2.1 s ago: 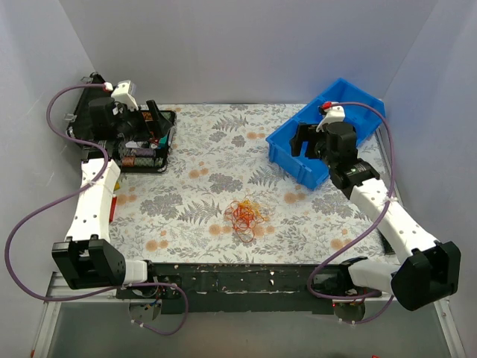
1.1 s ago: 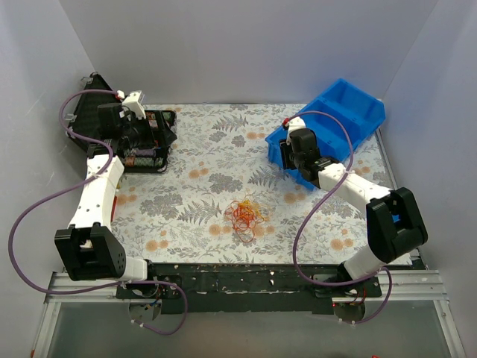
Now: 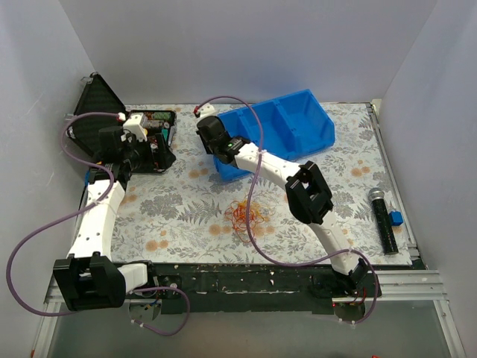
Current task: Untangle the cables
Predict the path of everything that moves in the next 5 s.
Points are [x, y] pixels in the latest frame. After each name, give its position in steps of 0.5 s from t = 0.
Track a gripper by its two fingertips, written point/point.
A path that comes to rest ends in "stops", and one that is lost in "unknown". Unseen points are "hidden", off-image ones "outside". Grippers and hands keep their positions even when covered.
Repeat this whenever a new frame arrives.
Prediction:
blue three-compartment bin: [272, 133] [268, 134] [268, 134] [267, 139] [265, 150] stops
yellow cable: [248, 210] [248, 210] [248, 210] [248, 210] [248, 210] [248, 210] [248, 210] [248, 210] [247, 209] [243, 211] [234, 216]
yellow cable: [248, 213] [248, 213] [248, 213] [248, 213] [248, 213] [248, 213] [248, 213] [248, 213] [247, 212] [243, 214] [234, 219]
robot's left gripper: [151, 158]/[175, 157] [167, 162]/[188, 160] [200, 158]/[222, 156] [207, 151]/[219, 153] [201, 157]/[208, 159] [193, 154]/[216, 161] [196, 135]/[219, 150] [213, 167]/[224, 191] [215, 174]/[225, 199] [229, 185]/[232, 212] [238, 186]/[239, 212]
robot's right gripper: [210, 142]/[211, 141] [204, 137]/[222, 133] [268, 136]/[288, 135] [277, 146]/[295, 145] [280, 157]/[297, 157] [267, 183]/[283, 180] [266, 200]/[273, 198] [264, 197]/[278, 193] [271, 199]/[271, 199] [252, 194]/[252, 194] [238, 200]/[238, 200]

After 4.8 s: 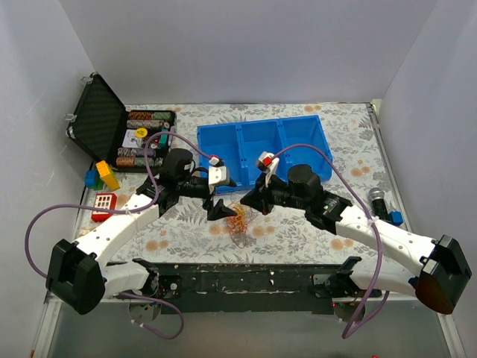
white cable: [241, 210] [235, 210] [236, 202] [239, 188] [240, 157] [227, 115] [233, 109] [250, 110] [235, 104] [225, 86] [220, 74]
white cable: [238, 220] [233, 221] [231, 222] [229, 223] stops
yellow cable: [236, 216] [229, 217] [225, 218] [221, 219] [219, 221] stops
yellow cable: [236, 219] [229, 220] [224, 221] [220, 223] [218, 225] stops
robot's left gripper: [237, 186]/[238, 214] [239, 195]/[239, 196] [244, 179]/[244, 180] [249, 163]/[249, 164] [240, 102]/[241, 104] [217, 28]/[219, 30] [220, 34]/[222, 35] [223, 33]/[225, 34] [211, 17]/[213, 18] outside outside
robot's right gripper: [241, 199]/[241, 199] [237, 203]/[240, 197] [237, 200]/[247, 186] [224, 200]/[233, 188] [233, 220]/[240, 212] [244, 235]/[251, 227] [244, 231]/[252, 223] [249, 234]/[256, 227] stops

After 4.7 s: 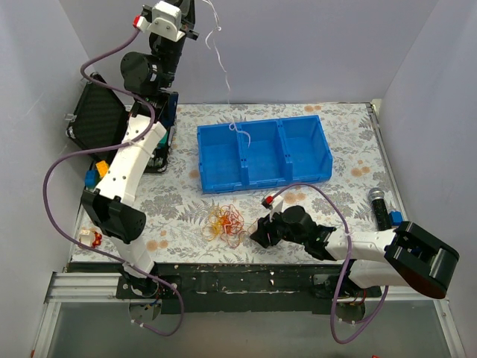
white cable: [224, 67] [216, 80] [209, 91] [214, 91] [219, 106] [215, 149] [220, 156] stops
robot's left gripper: outside outside [204, 20]/[205, 21] [200, 8]/[202, 9] [209, 54]/[211, 55] [214, 108]/[215, 109] [215, 133]/[224, 146] [213, 129]/[227, 152] [225, 204]/[222, 221] [234, 219]/[226, 235] [236, 223]/[236, 224]

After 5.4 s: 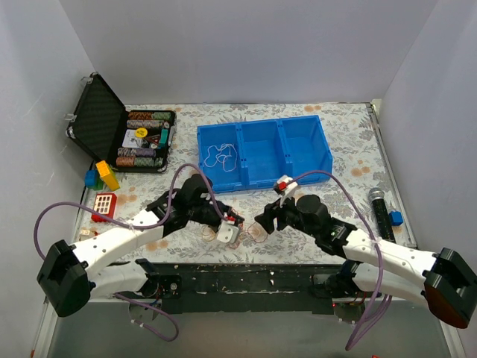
white cable: [230, 226] [256, 211] [260, 199] [265, 165] [246, 125] [228, 110] [221, 130] [219, 139] [226, 150] stops
yellow cable: [220, 226] [249, 216] [250, 216] [256, 210] [260, 207] stops
yellow cable: [216, 229] [249, 219] [250, 219] [256, 215] [259, 211] stops
orange cable: [238, 228] [258, 231] [258, 230] [260, 230] stops
robot's left gripper: [244, 220]/[243, 221] [255, 187]/[255, 188] [261, 168]/[261, 170] [260, 122]/[261, 124] [241, 61]/[242, 63] [220, 80]/[221, 81] [213, 101]/[214, 101] [210, 116]/[211, 116] [211, 125]/[219, 131] [210, 125]/[228, 141] [250, 200]/[250, 222]
robot's right gripper: [255, 217]/[267, 206] [255, 202]/[270, 184] [244, 195]/[258, 181] [247, 215]/[257, 205] [255, 231]/[265, 223] [258, 228]/[268, 220] [261, 230]/[271, 222] [264, 228]/[274, 221] [265, 228]/[275, 221] [265, 223]/[276, 216] [270, 217]/[281, 210]

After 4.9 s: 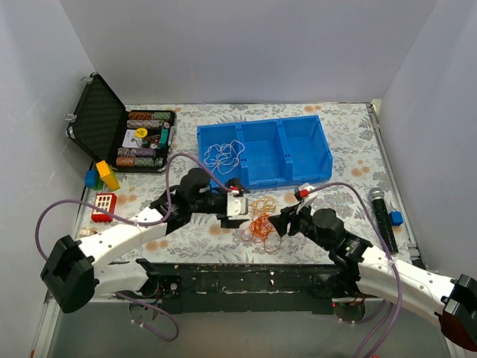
yellow cable: [260, 207] [260, 207] [260, 207] [261, 206] [260, 199] [259, 182] [254, 136] [253, 106] [226, 90] [183, 99] [79, 110]
yellow cable: [259, 211] [259, 211] [259, 211] [260, 213] [259, 215] [259, 220] [258, 212] [259, 207] [257, 206] [258, 198] [260, 225]
orange cable: [262, 228] [262, 228] [262, 228] [263, 228] [263, 229] [264, 231] [266, 229] [267, 228] [268, 228] [276, 225] [281, 226]
robot's left gripper: [249, 192]/[249, 218] [253, 201]/[254, 212] [245, 199]/[246, 205] [253, 197]/[253, 198] [256, 179]/[256, 180] [260, 147]/[260, 148] [246, 71]/[247, 74] [235, 13]/[237, 15] outside outside outside
robot's right gripper: [269, 217]/[280, 210] [272, 216]/[283, 209] [272, 212]/[283, 205] [268, 209]/[285, 198] [251, 195]/[268, 181] [248, 201]/[258, 193] [254, 224]/[263, 216] [257, 231]/[262, 228] [257, 231]/[261, 228] [271, 219]/[271, 219] [278, 218]/[278, 218]

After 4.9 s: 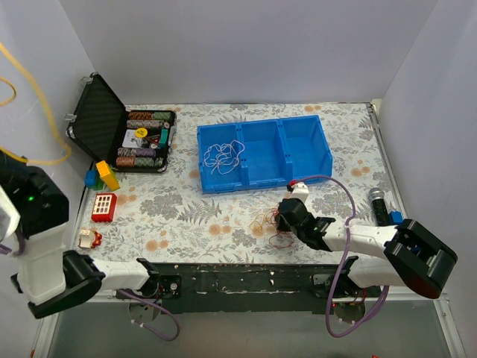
yellow cable: [30, 112] [207, 104] [248, 137] [272, 155] [267, 120] [264, 150] [264, 166] [265, 168] [265, 169] [262, 169] [257, 170]
yellow cable: [260, 223] [259, 230] stops
robot's left gripper: outside [185, 47]/[188, 49] [261, 113]/[261, 114] [266, 111]/[267, 113] [262, 86]/[262, 87] [256, 116]/[262, 127] [256, 119]/[268, 144] [258, 124]/[268, 148] [242, 143]/[258, 162] [231, 143]/[249, 158] [228, 144]/[245, 159]
robot's right gripper: [278, 217]/[278, 217] [266, 220]/[276, 216] [270, 214]/[281, 209] [281, 204]/[294, 201] [283, 203]/[296, 201] [285, 202]/[298, 199] [286, 202]/[300, 200] [292, 187]/[308, 187] [295, 173]/[313, 175] [286, 168]/[303, 168] [282, 162]/[297, 162]

